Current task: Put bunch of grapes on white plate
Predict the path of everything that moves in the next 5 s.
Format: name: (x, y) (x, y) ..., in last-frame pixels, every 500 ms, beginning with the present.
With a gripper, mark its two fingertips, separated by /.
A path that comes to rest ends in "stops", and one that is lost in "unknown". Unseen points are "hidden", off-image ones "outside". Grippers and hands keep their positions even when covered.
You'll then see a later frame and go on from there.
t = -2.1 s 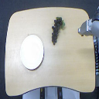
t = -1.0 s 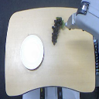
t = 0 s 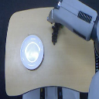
bunch of dark grapes: (57, 29) (57, 29) (57, 29) (56, 30) (56, 30) (56, 30) (55, 28) (52, 26) (45, 32) (37, 39) (29, 47)
robot gripper: (52, 23)/(64, 24) (51, 27)/(63, 28) (51, 27)/(62, 28) (52, 27)/(60, 28) (52, 27)/(59, 28) (53, 27)/(58, 27) (52, 25)/(57, 25) (49, 23)/(53, 24) (42, 29)/(47, 29) (34, 36)/(39, 37) (26, 44)/(31, 44)

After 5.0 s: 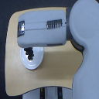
bunch of dark grapes: (29, 47) (30, 50) (30, 53) (31, 54) (31, 55) (31, 55) (31, 55) (31, 54) (32, 54) (34, 54) (34, 54)
robot gripper: (26, 44)/(31, 44) (27, 48)/(31, 48) (27, 51)/(32, 51) (28, 52)/(32, 52) (28, 52)/(33, 52) (28, 52)/(33, 52) (26, 51)/(33, 50) (24, 50)/(34, 50) (21, 47)/(34, 47) (16, 40)/(30, 40) (16, 34)/(30, 34)

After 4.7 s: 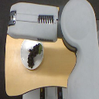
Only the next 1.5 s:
robot gripper: (15, 37)/(29, 37) (16, 32)/(31, 32) (37, 31)/(52, 32) (58, 31)/(73, 32)

